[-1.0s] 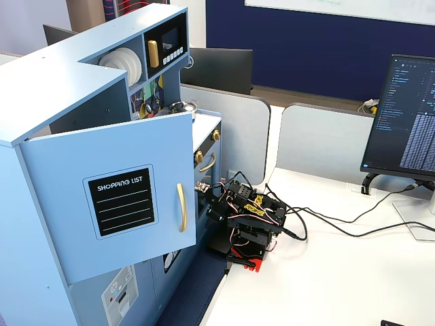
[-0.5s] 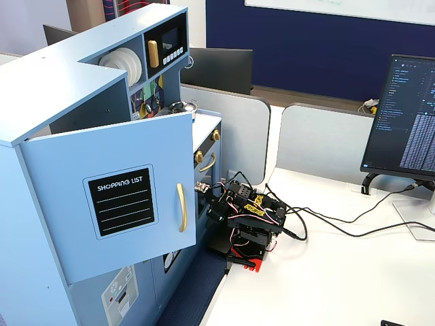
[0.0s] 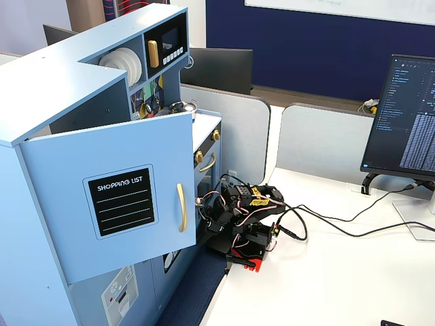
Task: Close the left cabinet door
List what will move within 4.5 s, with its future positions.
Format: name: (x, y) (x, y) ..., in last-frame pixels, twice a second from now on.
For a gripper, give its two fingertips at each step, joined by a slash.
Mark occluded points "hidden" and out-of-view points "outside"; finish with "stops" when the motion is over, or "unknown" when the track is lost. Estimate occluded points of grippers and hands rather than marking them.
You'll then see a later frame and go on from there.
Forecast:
blue cabinet door with shopping list: (117, 194) (117, 194) (117, 194) (117, 194) (111, 187) (98, 180) (89, 177) stops
black robot gripper: (196, 243)/(198, 246) (204, 250)/(211, 254) (207, 253)/(217, 256) (192, 259)/(202, 264) (168, 244)/(176, 250) (142, 219)/(146, 226) (131, 203)/(134, 210) (147, 209)/(148, 213) (172, 220)/(174, 221) (196, 225)/(198, 227)

